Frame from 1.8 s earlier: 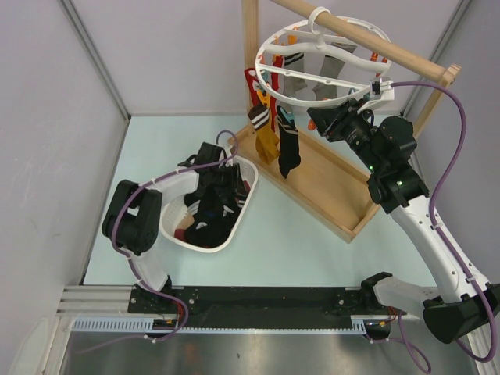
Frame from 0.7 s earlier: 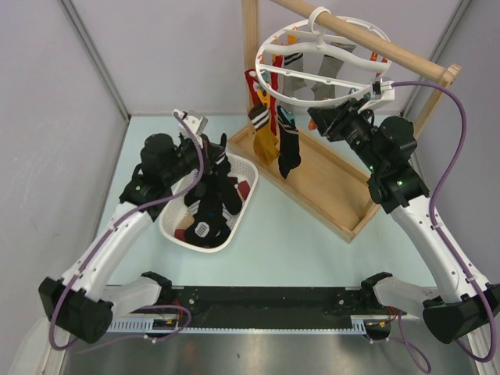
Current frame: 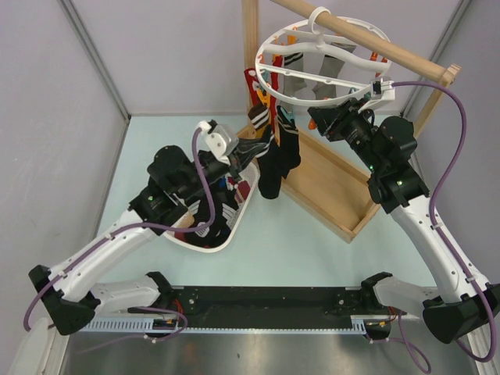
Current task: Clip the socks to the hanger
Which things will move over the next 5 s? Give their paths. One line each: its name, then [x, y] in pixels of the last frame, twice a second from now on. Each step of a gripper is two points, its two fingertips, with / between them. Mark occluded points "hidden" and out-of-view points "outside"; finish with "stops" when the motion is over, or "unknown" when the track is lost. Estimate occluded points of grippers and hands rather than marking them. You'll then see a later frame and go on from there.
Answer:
black sock with white cuff stripes: [270, 166] [294, 159] [301, 156] [302, 155] [302, 156] [302, 159] [299, 163] [297, 156] [286, 143] [280, 143] [276, 141]
robot's left gripper: [265, 142]/[265, 142] [296, 141]/[296, 141] [304, 132]/[304, 132] [308, 130]/[308, 130] [310, 133]/[310, 133] [313, 134]/[313, 134] [310, 124]/[310, 124] [308, 123]/[308, 123] [286, 117]/[288, 118] [274, 110]/[275, 111] [273, 111]/[274, 111]
robot's right gripper: [312, 108]/[317, 108] [312, 107]/[317, 107] [313, 106]/[319, 106] [314, 105]/[320, 106] [315, 105]/[320, 106] [313, 105]/[319, 106] [313, 106]/[318, 107] [310, 106]/[332, 107] [340, 110]/[367, 106] [311, 123]/[332, 111] [308, 116]/[327, 103]

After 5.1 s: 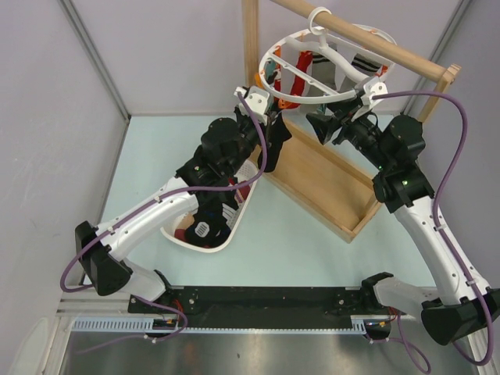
black sock with white cuff stripes: [275, 141] [281, 144] [284, 147] [282, 147] [280, 145] [279, 146] [283, 147] [281, 145] [285, 146] [283, 145] [280, 145]
black sock with blue and grey patches: [209, 208] [209, 208] [209, 208] [209, 208] [209, 208] [209, 208] [209, 208] [209, 202] [225, 189] [259, 182] [289, 181]
robot's left gripper: [273, 111]/[274, 111] [271, 112]/[275, 114] [257, 117]/[277, 129] [213, 131]/[235, 136] [201, 170]/[219, 169] [212, 172]/[222, 171] [214, 171]/[214, 171] [205, 157]/[205, 157] [233, 149]/[233, 149] [275, 153]/[275, 153] [308, 150]/[308, 150]
robot's right gripper: [309, 113]/[326, 102] [315, 106]/[318, 103] [306, 108]/[309, 106] stops

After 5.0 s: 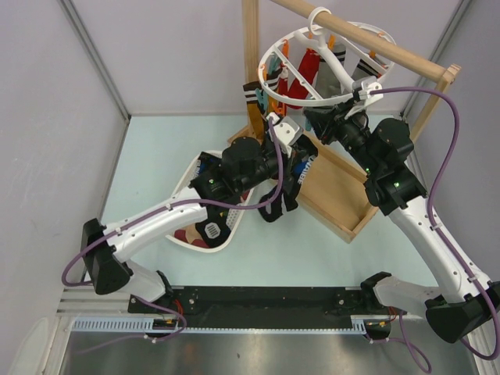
black sock with blue and grey patches: [289, 181] [298, 176] [298, 174] [295, 173] [297, 170] [296, 170] [297, 169] [293, 168] [286, 163] [279, 156] [279, 156]
robot's left gripper: [308, 150]/[308, 150] [308, 146]/[308, 146] [308, 139]/[308, 139] [309, 137]/[309, 137] [308, 138]/[308, 138] [308, 136]/[308, 136] [306, 133]/[306, 133] [308, 133]/[308, 133] [299, 129]/[299, 129] [284, 124]/[285, 125] [282, 124]/[284, 124]
robot's right gripper: [307, 109]/[310, 108] [307, 109]/[311, 108] [307, 109]/[311, 108] [308, 109]/[311, 108] [308, 109]/[312, 107] [309, 109]/[312, 108] [310, 109]/[313, 107] [306, 110]/[317, 106] [310, 118]/[334, 107] [323, 118]/[348, 106] [308, 117]/[334, 104]

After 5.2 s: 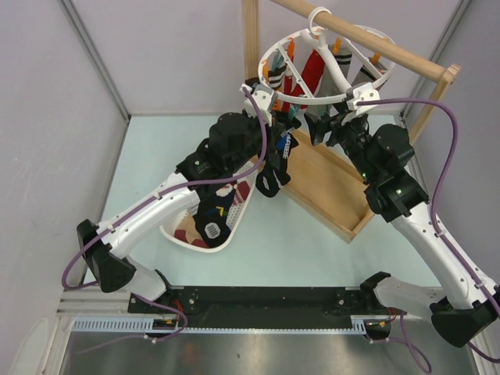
black sock with blue and grey patches: [278, 156] [278, 158] [280, 158] [286, 151] [288, 153] [290, 155] stops
black sock with blue and grey patches: [205, 202] [205, 202] [205, 202] [205, 202] [205, 202] [205, 202] [205, 202] [205, 202] [206, 191] [214, 178] [248, 183]
robot's left gripper: [282, 124]/[283, 124] [282, 124]/[284, 124] [281, 126]/[283, 127] [258, 123]/[275, 130] [200, 144]/[221, 145] [199, 166]/[211, 167] [206, 170]/[211, 171] [210, 171]/[210, 171] [198, 144]/[198, 144] [206, 146]/[206, 146] [247, 149]/[247, 149]
robot's right gripper: [307, 113]/[333, 101] [311, 107]/[331, 99] [317, 104]/[325, 102] [315, 104]/[322, 103] [315, 104]/[322, 103] [317, 105]/[324, 104] stops

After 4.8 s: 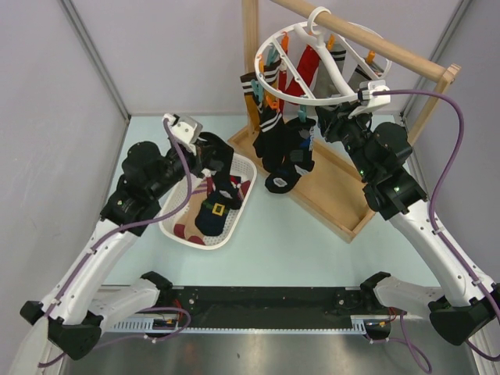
black sock with white cuff stripes: [273, 141] [273, 139] hidden hidden hidden hidden hidden hidden hidden hidden [258, 122]
black sock with blue and grey patches: [292, 157] [294, 157] [292, 156] [289, 155] [287, 156] [287, 156] [284, 158] [285, 159] [283, 155] [274, 149] [266, 144]
black sock with blue and grey patches: [221, 170] [274, 192] [300, 184] [305, 172] [308, 167] [308, 167] [302, 162] [304, 159] [302, 159] [288, 156] [275, 152]
robot's left gripper: [217, 144]/[217, 144] [277, 160]/[277, 160] [307, 152]/[307, 152] [307, 144]/[307, 144] [310, 137]/[310, 137] [310, 137]/[310, 137] [309, 132]/[309, 132] [309, 128]/[309, 128] [301, 124]/[316, 134] [270, 117]/[295, 127] [248, 108]/[273, 115]
robot's right gripper: [319, 105]/[326, 104] [319, 105]/[325, 104] [318, 106]/[324, 104] [317, 106]/[323, 105] [315, 107]/[321, 105] [315, 107]/[321, 105] [316, 107]/[321, 105] [312, 108]/[325, 104] [314, 113]/[342, 104] [339, 113]/[371, 105] [324, 119]/[349, 108]

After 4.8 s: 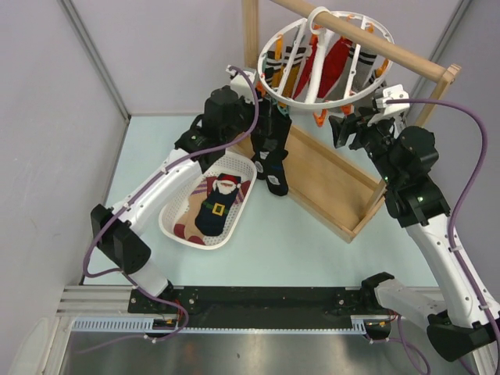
robot's left gripper: [250, 109]/[276, 115] [247, 107]/[273, 114] [248, 121]/[271, 136] [302, 137]/[320, 163] [304, 117]/[323, 137] [312, 110]/[324, 122] [318, 113]/[322, 116] [315, 116]/[318, 120] stops
robot's right gripper: [332, 116]/[359, 107] [317, 120]/[339, 109] [317, 119]/[339, 108] [317, 117]/[338, 107] [317, 117]/[338, 107] [319, 117]/[340, 106] [321, 117]/[341, 106] [315, 117]/[330, 108] [304, 118]/[316, 110] [297, 117]/[312, 109] [298, 112]/[309, 107]

